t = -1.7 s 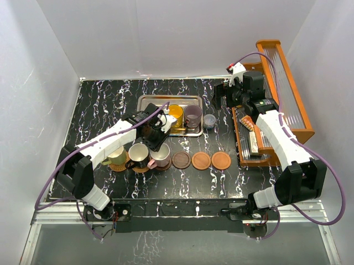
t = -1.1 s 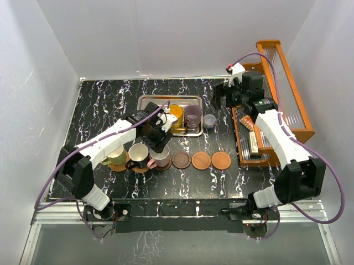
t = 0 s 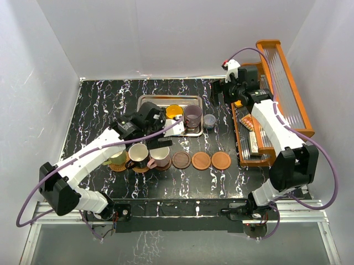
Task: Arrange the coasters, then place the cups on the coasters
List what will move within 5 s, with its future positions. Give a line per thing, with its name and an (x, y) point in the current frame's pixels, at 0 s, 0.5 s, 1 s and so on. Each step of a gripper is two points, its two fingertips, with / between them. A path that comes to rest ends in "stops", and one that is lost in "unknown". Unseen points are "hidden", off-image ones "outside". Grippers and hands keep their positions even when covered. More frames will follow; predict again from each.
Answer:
red glass mug: hidden hidden hidden (155, 118) (155, 118) (155, 118) (155, 118) (153, 113) (153, 108) (164, 108) (179, 116)
robot's left gripper: (154, 119)/(158, 141) (151, 117)/(158, 137) (152, 112)/(163, 130) (151, 113)/(164, 127) (145, 105)/(160, 114) (146, 106)/(154, 111) (151, 110)/(153, 112) (150, 110)/(150, 111) (146, 98)/(147, 98) (160, 102)/(161, 102) (173, 108)/(173, 108)
robot's right gripper: (210, 100)/(228, 94) (211, 99)/(229, 93) (212, 97)/(230, 90) (210, 97)/(228, 89) (203, 102)/(221, 93) (203, 110)/(219, 100) (204, 110)/(221, 100) (204, 111)/(221, 101) (205, 111)/(222, 101) (207, 113)/(224, 104) (213, 108)/(233, 99)

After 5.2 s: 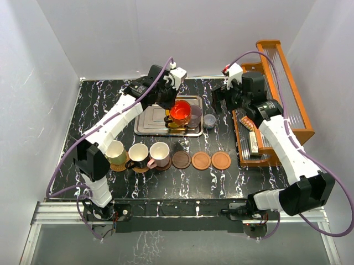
red glass mug: (180, 113) (183, 110) (189, 122) (191, 121) (194, 120) (196, 119) (194, 130) (191, 141) (186, 148) (181, 154) (181, 154)
robot's left gripper: (174, 104)/(174, 105) (177, 102)/(177, 103) (182, 116)/(183, 116) (183, 111)/(184, 111) (185, 111)/(186, 112) (191, 109)/(191, 110) (189, 112)/(196, 118) (150, 92)/(166, 101) (143, 90)/(160, 98) stops
robot's right gripper: (212, 104)/(230, 95) (205, 96)/(222, 87) (206, 108)/(219, 102) (201, 114)/(213, 110) (197, 117)/(205, 114) (204, 114)/(205, 113) (208, 114)/(209, 114) (197, 133)/(199, 132) (188, 141)/(189, 140) (185, 145)/(186, 144) (186, 146)/(187, 145)

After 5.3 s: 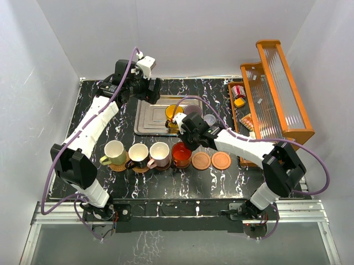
purple glass mug: (192, 116) (192, 116) (192, 116) (192, 116) (192, 116) (192, 116) (193, 117) (194, 118) (194, 119) (195, 118) (202, 124)
robot's right gripper: (186, 146)/(187, 145) (183, 149)/(190, 143) (191, 116)/(202, 110) (196, 113)/(206, 109) (196, 113)/(202, 110) (199, 108)/(200, 108) (206, 100)/(208, 99) (202, 108)/(203, 107) (202, 110)/(203, 110) (201, 112)/(203, 111) (206, 110)/(207, 110)

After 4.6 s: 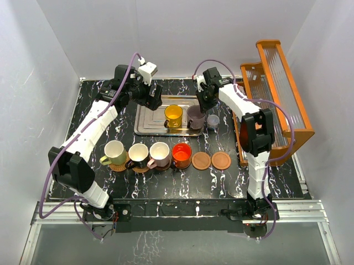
purple glass mug: (196, 117) (204, 126) (207, 142) (205, 152) (203, 154) (203, 154) stops
robot's right gripper: (202, 111)/(203, 111) (209, 113)/(211, 113) (216, 138)/(218, 138) (209, 144)/(211, 143) (210, 146)/(211, 145) (210, 147)/(211, 147) (210, 148)/(211, 147) stops

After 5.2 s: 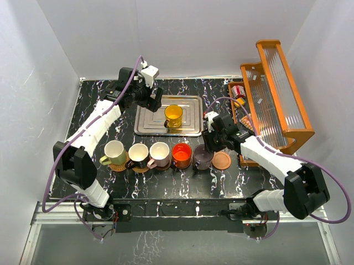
yellow glass mug: (173, 116) (173, 116) (173, 116) (174, 116) (178, 117) (185, 120) (186, 120) (186, 120) (186, 120) (186, 120) (188, 116)
robot's left gripper: (145, 96)/(161, 105) (147, 105)/(163, 113) (154, 118)/(166, 126) (164, 128)/(169, 132) (169, 127)/(171, 129) (175, 129)/(177, 132) (173, 126)/(179, 135) (169, 115)/(179, 129) (165, 109)/(175, 125) (162, 108)/(172, 124) (161, 108)/(172, 123)
robot's right gripper: (206, 149)/(212, 146) (201, 129)/(212, 123) (195, 113)/(207, 107) (197, 110)/(208, 106) (194, 110)/(205, 107) (194, 110)/(205, 108) (192, 109)/(201, 108) (190, 112)/(199, 110) (190, 116)/(198, 114) (191, 113)/(195, 111) (193, 111)/(194, 110)

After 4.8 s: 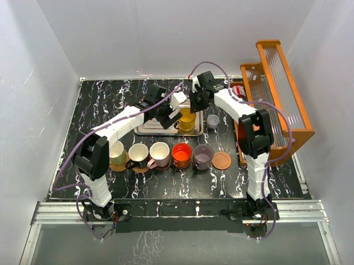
yellow glass mug: (186, 120) (190, 110) (214, 124) (234, 138) (230, 148) (225, 153) (225, 155) stops
robot's right gripper: (192, 112)/(194, 112) (198, 104)/(199, 103) (234, 102)/(235, 102) (241, 130)/(243, 129) (234, 140)/(235, 139) (229, 144)/(230, 143) (229, 144)/(229, 143) (229, 145)/(229, 144) stops

